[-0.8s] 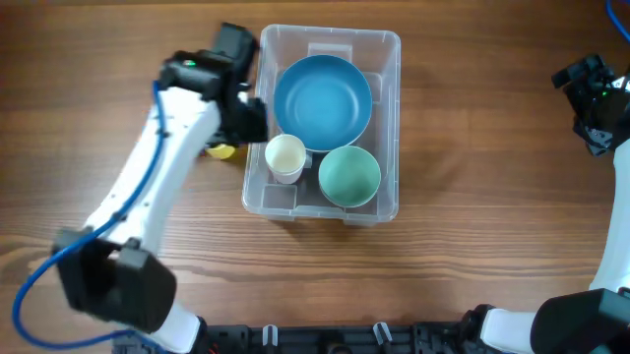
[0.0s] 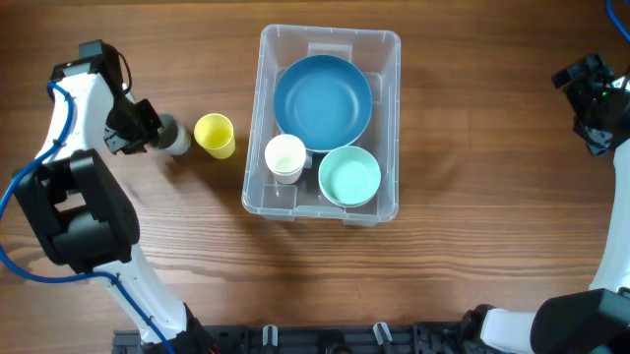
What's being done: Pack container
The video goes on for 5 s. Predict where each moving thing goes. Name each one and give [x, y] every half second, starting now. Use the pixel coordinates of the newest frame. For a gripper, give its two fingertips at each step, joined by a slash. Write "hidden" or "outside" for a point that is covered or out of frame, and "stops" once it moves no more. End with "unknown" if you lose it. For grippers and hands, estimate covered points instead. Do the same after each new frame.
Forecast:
gray cup: [171, 135] [160, 96] [285, 147] [285, 153] stops
yellow cup: [215, 136] [215, 136] [215, 136] [215, 136] [216, 137] [256, 129] [282, 131] [283, 147] stops
robot's left gripper: [150, 149]/[156, 145] [142, 109]/[142, 109] [253, 138]/[270, 138] [173, 124]/[199, 115] [205, 148]/[206, 148] [228, 112]/[228, 112] [243, 137]/[282, 136] [226, 138]/[278, 135] [215, 82]/[273, 79] [158, 115]/[220, 115] [188, 189]/[238, 193]

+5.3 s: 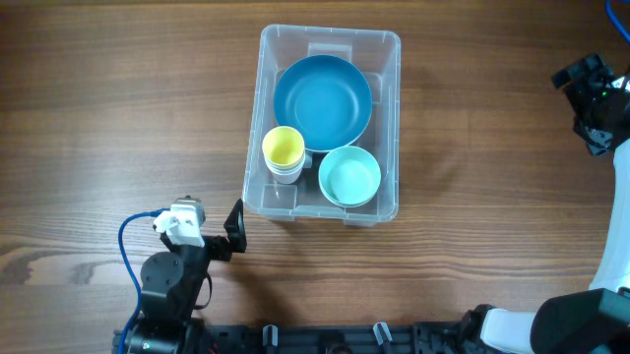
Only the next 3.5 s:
robot's right gripper: [563, 75]/[589, 123] [563, 75]/[589, 123] [558, 70]/[586, 117] [540, 126]/[586, 164] [472, 196]/[519, 214] stops

